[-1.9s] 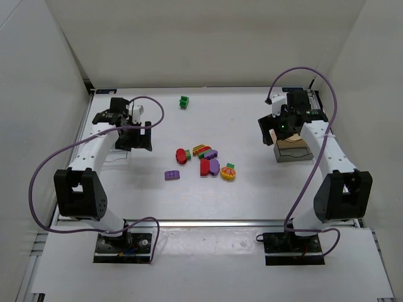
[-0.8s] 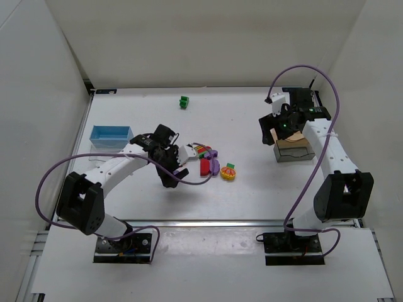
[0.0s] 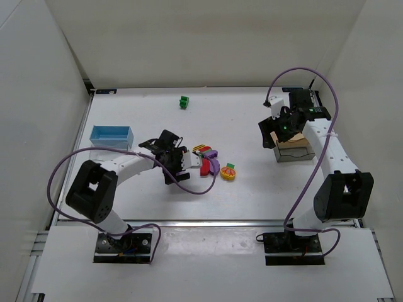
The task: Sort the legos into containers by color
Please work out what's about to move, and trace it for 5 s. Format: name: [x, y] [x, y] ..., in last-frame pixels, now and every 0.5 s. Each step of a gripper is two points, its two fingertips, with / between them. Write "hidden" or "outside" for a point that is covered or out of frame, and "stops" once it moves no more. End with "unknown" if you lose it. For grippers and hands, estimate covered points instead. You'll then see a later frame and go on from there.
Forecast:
flat purple lego brick: hidden hidden hidden [139, 153] [104, 166] [101, 156] [111, 153] [118, 154] hidden hidden hidden
robot's left gripper: [176, 164]/[178, 181] [170, 165]/[172, 179] [168, 164]/[170, 171] [133, 152]/[138, 158] [102, 164]/[109, 166] [98, 152]/[105, 153] [97, 151]/[108, 153] [120, 128]/[131, 134] [175, 144]/[182, 153] [176, 151]/[184, 161] [177, 147]/[183, 161]
robot's right gripper: [264, 146]/[280, 136] [264, 146]/[279, 137] [264, 146]/[279, 137] [261, 141]/[275, 132] [258, 137]/[273, 128] [258, 137]/[272, 128] [258, 138]/[273, 129] [257, 138]/[271, 129] [253, 143]/[266, 135] stops

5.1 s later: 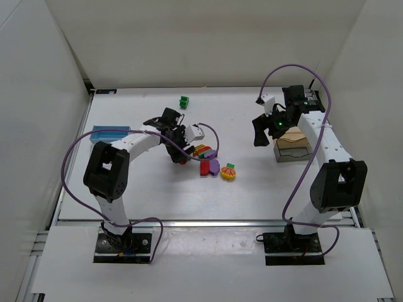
rounded red lego brick: [181, 156] hidden hidden [184, 138] [193, 136] [199, 133] [202, 131] [204, 129] stops
small square green lego brick: [188, 154] hidden hidden hidden [204, 134] hidden hidden hidden hidden [208, 121] [208, 120]
robot's left gripper: [178, 147]/[184, 161] [181, 149]/[186, 162] [180, 153]/[185, 164] [178, 146]/[184, 157] [190, 130]/[197, 143] [197, 128]/[205, 142] [199, 126]/[207, 139] [200, 122]/[209, 135] stops
robot's right gripper: [255, 144]/[268, 135] [255, 145]/[268, 136] [255, 146]/[268, 137] [247, 139]/[261, 134] [226, 121]/[237, 122] [208, 123]/[216, 125] [205, 125]/[212, 127] [206, 128]/[211, 130] [206, 128]/[210, 129] stops

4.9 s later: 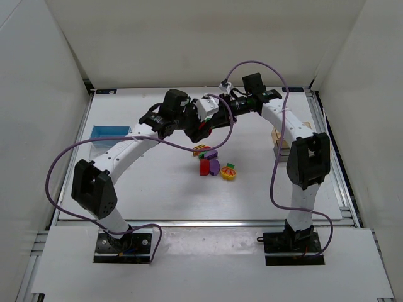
rounded red lego brick: [205, 128] [206, 127] [212, 120] [218, 113] [220, 113] [221, 113] [241, 108] [224, 103] [165, 113] [112, 126] [116, 132]
small square green lego brick: [208, 120] [216, 120] [259, 125] [287, 135] [289, 143] [290, 151] stops
robot's left gripper: [201, 122]/[209, 135] [200, 123]/[208, 137] [200, 132]/[207, 145] [214, 108]/[224, 120] [216, 110]/[225, 121] [216, 110]/[225, 121] [236, 103]/[244, 113] [236, 105]/[246, 112] [129, 96]/[144, 99] [103, 124]/[118, 123] [108, 131]/[123, 130]
robot's right gripper: [206, 126]/[209, 127] [209, 122]/[212, 123] [246, 117]/[251, 117] [287, 143]/[293, 142] [290, 150]/[296, 150] [290, 150]/[299, 149] [301, 132]/[315, 132] [317, 129]/[333, 130] [279, 123]/[292, 121] [267, 119]/[280, 117] [267, 120]/[280, 117]

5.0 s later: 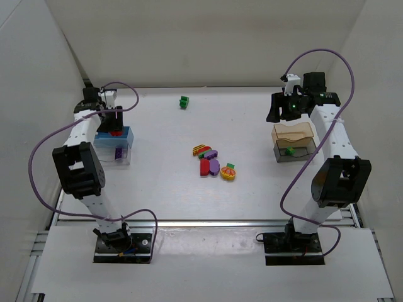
rounded red lego brick: [116, 131] [117, 134] [107, 136] hidden [106, 137] [106, 137] [106, 137] [106, 137] hidden hidden [106, 137]
stepped green lego piece: [184, 101] [184, 101] [184, 101] [184, 101] [184, 101] hidden hidden [193, 108] [196, 110] [206, 116] [213, 124]
small green lego brick: [183, 105] [183, 105] [183, 105] [183, 105] [183, 105] hidden hidden [197, 107] [201, 110] [211, 116] [219, 124]
robot's left gripper: [108, 132]/[123, 131] [111, 133]/[126, 132] [110, 105]/[128, 105] [167, 92]/[181, 97] [177, 96]/[192, 100] [179, 97]/[194, 102] [182, 101]/[188, 103] [189, 107]/[193, 108] [192, 104]/[192, 104] [203, 116]/[203, 116] [211, 121]/[210, 122]
robot's right gripper: [267, 120]/[280, 117] [267, 120]/[279, 117] [259, 122]/[270, 118] [254, 124]/[266, 120] [263, 123]/[277, 118] [264, 125]/[278, 120] [264, 126]/[277, 121] [256, 124]/[268, 119] [245, 120]/[250, 116] [240, 118]/[243, 115] [233, 124]/[236, 120]

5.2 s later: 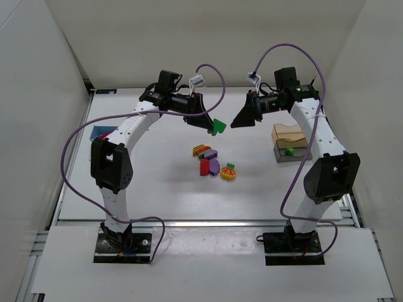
stepped green lego piece: [216, 127] [217, 131] [217, 138] [217, 146] [216, 147] [216, 146] [215, 145] [215, 144] [217, 144] [219, 144] [222, 144]
small green lego brick: [222, 127] [222, 131] [229, 124] [238, 116] [267, 130] [288, 145] [289, 150] [284, 152] stops
robot's left gripper: [215, 127]/[214, 128] [217, 131]/[216, 133] [217, 132]/[216, 134] [216, 144]/[215, 146] [215, 144]/[215, 147] [213, 142]/[214, 146] [212, 141]/[213, 144] [212, 140]/[213, 144] [216, 139]/[216, 143] [221, 142]/[220, 146] [223, 140]/[222, 144]
robot's right gripper: [230, 125]/[233, 121] [220, 133]/[222, 127] [219, 133]/[220, 130] [233, 118]/[234, 116] [268, 134]/[273, 132] [289, 144]/[295, 142] [287, 149]/[294, 147] [279, 142]/[290, 138] [245, 132]/[247, 126] [234, 138]/[234, 131] [225, 146]/[224, 135]

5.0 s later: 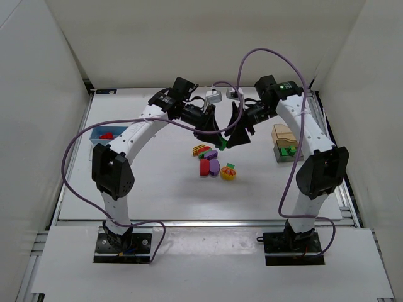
stepped green lego piece: [222, 144] [222, 143] [222, 143] [224, 137] [229, 124] [226, 118] [223, 112] [221, 112] [219, 114] stops
robot's left gripper: [223, 140]/[222, 144] [223, 139]/[223, 143] [222, 138]/[222, 143] [219, 137]/[220, 144] [206, 123]/[210, 127] [209, 113]/[212, 114] [212, 113]/[213, 114] [214, 116]/[215, 117] [216, 115]/[216, 116] [218, 116]/[218, 116] [219, 117]/[219, 118]
robot's right gripper: [225, 145]/[224, 135] [225, 147]/[224, 137] [224, 145]/[224, 141] [227, 143]/[226, 139] [233, 129]/[233, 128] [230, 116]/[229, 117] [226, 116]/[225, 117] [224, 115]/[223, 117] [221, 118]/[220, 119] stops

